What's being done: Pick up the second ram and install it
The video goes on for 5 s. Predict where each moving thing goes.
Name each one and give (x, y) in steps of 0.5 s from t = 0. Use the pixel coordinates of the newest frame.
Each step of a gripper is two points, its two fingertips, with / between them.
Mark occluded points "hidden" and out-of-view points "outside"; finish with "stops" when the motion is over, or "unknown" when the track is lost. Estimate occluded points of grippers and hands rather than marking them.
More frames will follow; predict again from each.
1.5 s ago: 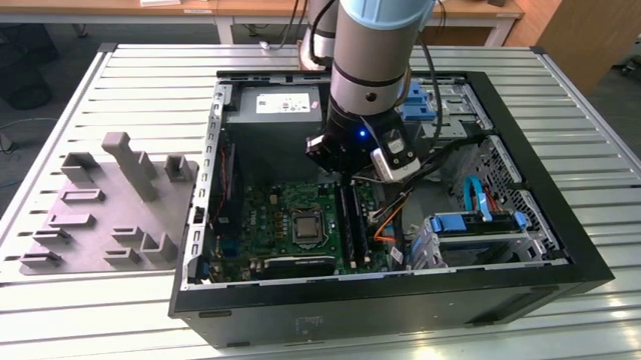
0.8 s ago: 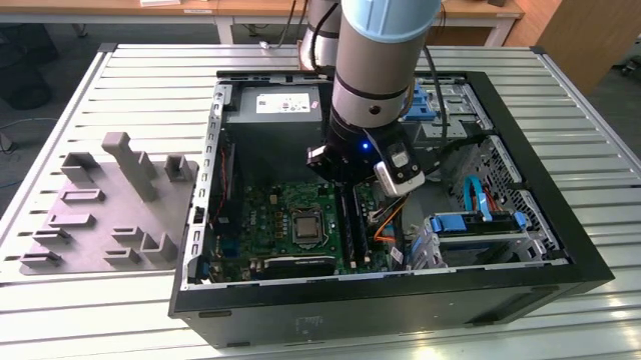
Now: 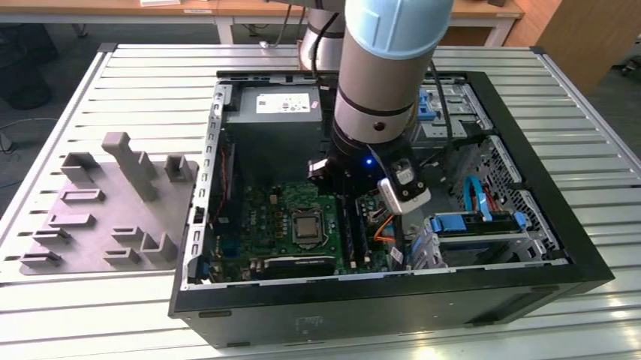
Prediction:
gripper: (350, 205)/(349, 205) (351, 210)/(350, 210) (352, 217)/(351, 217) (353, 224)/(353, 224) (354, 230)/(354, 230) (355, 236)/(355, 236) (355, 241)/(355, 241) stops

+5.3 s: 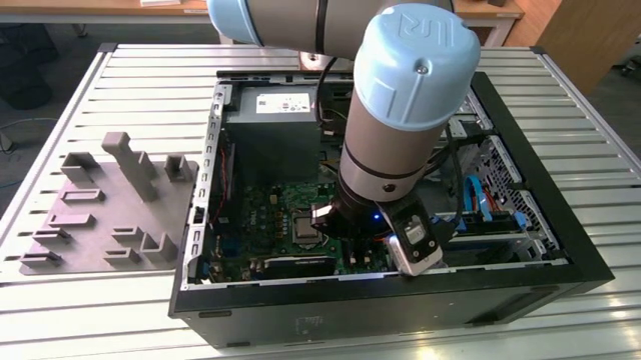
gripper: (354, 246)/(354, 246) (354, 246)/(354, 246) (354, 246)/(354, 246) (354, 246)/(354, 246) (355, 244)/(354, 244) (356, 240)/(356, 240) (357, 237)/(357, 237) (356, 234)/(356, 234) (355, 226)/(355, 226) (354, 222)/(354, 222) (354, 220)/(354, 220)

